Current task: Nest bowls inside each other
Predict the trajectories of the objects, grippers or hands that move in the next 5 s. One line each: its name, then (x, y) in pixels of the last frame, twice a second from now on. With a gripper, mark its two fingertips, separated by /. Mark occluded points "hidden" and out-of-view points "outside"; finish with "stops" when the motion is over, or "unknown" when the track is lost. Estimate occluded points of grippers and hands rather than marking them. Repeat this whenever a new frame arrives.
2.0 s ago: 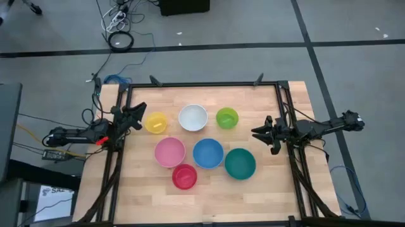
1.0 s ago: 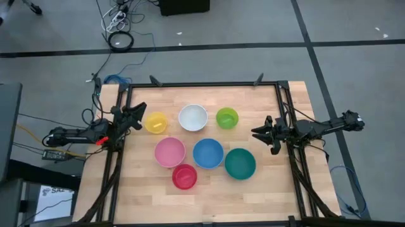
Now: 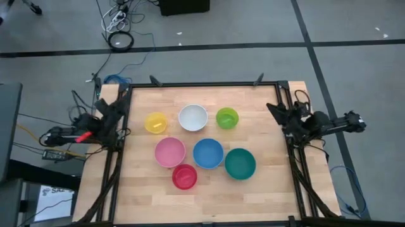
blue bowl: (208, 153) (208, 153) (208, 153) (208, 153) (208, 153) (208, 153) (208, 153) (208, 153) (209, 151) (214, 142) (236, 154)
robot's left gripper: (131, 92)/(130, 93) (157, 92)/(160, 96) (182, 95)/(186, 98) (185, 104)/(187, 107) (185, 106)/(187, 110) (173, 108)/(175, 113) (172, 113)/(174, 117) (172, 112)/(175, 115) (171, 108)/(174, 112) stops
robot's right gripper: (269, 107)/(268, 105) (259, 89)/(262, 88) (219, 93)/(219, 89) (218, 99)/(220, 98) (210, 99)/(212, 98) (215, 120)/(218, 118) (218, 141)/(221, 138) (216, 147)/(219, 144) (216, 143)/(217, 142) (218, 133)/(218, 133) (247, 141)/(247, 141)

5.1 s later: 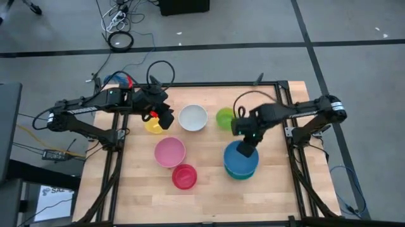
pink bowl: (170, 152) (170, 152) (170, 152) (170, 152) (171, 153) (172, 154) (187, 153) (206, 152) (224, 151) (229, 154) (234, 157)
red bowl: (184, 177) (184, 177) (184, 177) (184, 177) (185, 177) (185, 178) (186, 180) (188, 183) (189, 187) stops
robot's left gripper: (171, 106)/(174, 110) (171, 106)/(174, 110) (159, 112)/(162, 116) (147, 137)/(151, 140) (155, 145)/(159, 147) (161, 147)/(165, 149) (166, 148)/(166, 148) (196, 138)/(196, 138) (221, 139)/(221, 140) (227, 142)/(227, 142) (232, 143)/(233, 144)
robot's right gripper: (249, 145)/(249, 145) (247, 153)/(250, 149) (244, 141)/(248, 137) (243, 126)/(248, 124) (243, 124)/(247, 122) (243, 124)/(247, 122) (243, 123)/(247, 121) (240, 116)/(245, 115) (243, 112)/(248, 110) stops

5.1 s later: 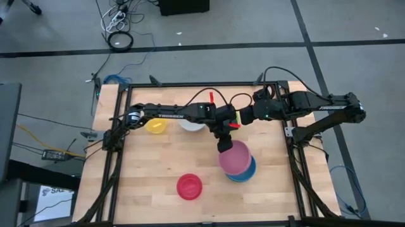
robot's left gripper: (233, 144)/(233, 145) (234, 146)/(234, 148) (234, 142)/(235, 147) (239, 112)/(240, 115) (210, 67)/(211, 69) (192, 44)/(195, 47) (192, 47)/(195, 50) (191, 46)/(195, 50) (171, 50)/(175, 53) (152, 63)/(158, 67) (149, 54)/(156, 58)
robot's right gripper: (243, 111)/(248, 110) (243, 111)/(248, 110) (244, 112)/(248, 110) (245, 112)/(249, 111) (251, 138)/(254, 135) (238, 151)/(240, 149) (227, 145)/(228, 145) (220, 152)/(221, 152) (214, 114)/(215, 113) (194, 105)/(195, 101) (192, 131)/(194, 124)

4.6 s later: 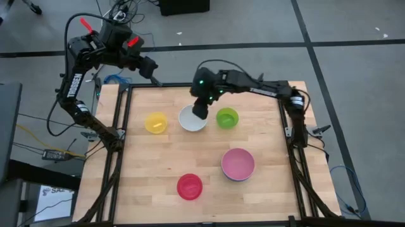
white bowl: (193, 118) (193, 118) (195, 117) (201, 116) (225, 123) (241, 154) (239, 163) stops
robot's left gripper: (151, 62)/(157, 66) (149, 53)/(156, 57) (149, 53)/(157, 56) (148, 52)/(156, 56) (151, 57)/(158, 62) (158, 64)/(165, 69) (159, 63)/(165, 69) (159, 63)/(165, 68) (152, 78)/(157, 85) (151, 112)/(156, 117) (157, 124)/(163, 129)
robot's right gripper: (192, 111)/(194, 106) (193, 133)/(194, 127) (196, 135)/(197, 128) (197, 128)/(197, 128) (226, 136)/(226, 136) (237, 166)/(237, 166) (233, 177)/(233, 174) (230, 155)/(232, 152) (219, 117)/(223, 115) (228, 96)/(232, 94) (232, 92)/(235, 90)

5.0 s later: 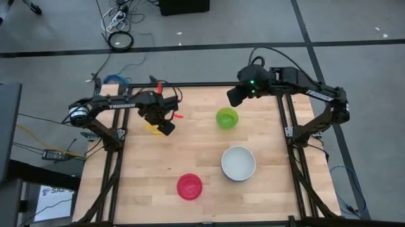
yellow bowl: (156, 123) (156, 124) (172, 116) (212, 111) (230, 137) (235, 152) (237, 154) (237, 154) stops
robot's left gripper: (157, 124)/(163, 129) (159, 130)/(165, 134) (176, 128)/(176, 128) (220, 117)/(220, 117) (230, 145)/(230, 146) (242, 162)/(242, 162) (242, 157)/(244, 160) (241, 160)/(242, 162) (240, 160)/(242, 163) stops
robot's right gripper: (232, 92)/(235, 90) (230, 94)/(233, 92) (235, 91)/(239, 89) (269, 79)/(272, 78) (275, 84)/(278, 83) (267, 88)/(271, 87) stops

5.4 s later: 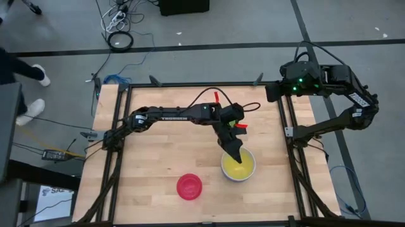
lime green bowl: (227, 119) (227, 119) (227, 119) (227, 119) (227, 119) (227, 119) (227, 119) (230, 115) (239, 130) (245, 149) (236, 158)
robot's left gripper: (237, 159)/(241, 163) (231, 151)/(236, 153) (187, 96)/(194, 103) (157, 74)/(168, 80) (150, 86)/(157, 91) (151, 101)/(158, 106) (150, 101)/(157, 105) (150, 100)/(157, 105) (156, 95)/(162, 101) (162, 103)/(168, 109) (164, 117)/(170, 123)
robot's right gripper: (265, 88)/(269, 87) (263, 89)/(266, 87) (246, 100)/(249, 98) (220, 122)/(223, 120) (219, 121)/(222, 118) (217, 123)/(220, 120) (217, 129)/(220, 124) (222, 126)/(222, 126) (241, 147)/(241, 147) (242, 165)/(242, 165) (234, 177)/(235, 174)

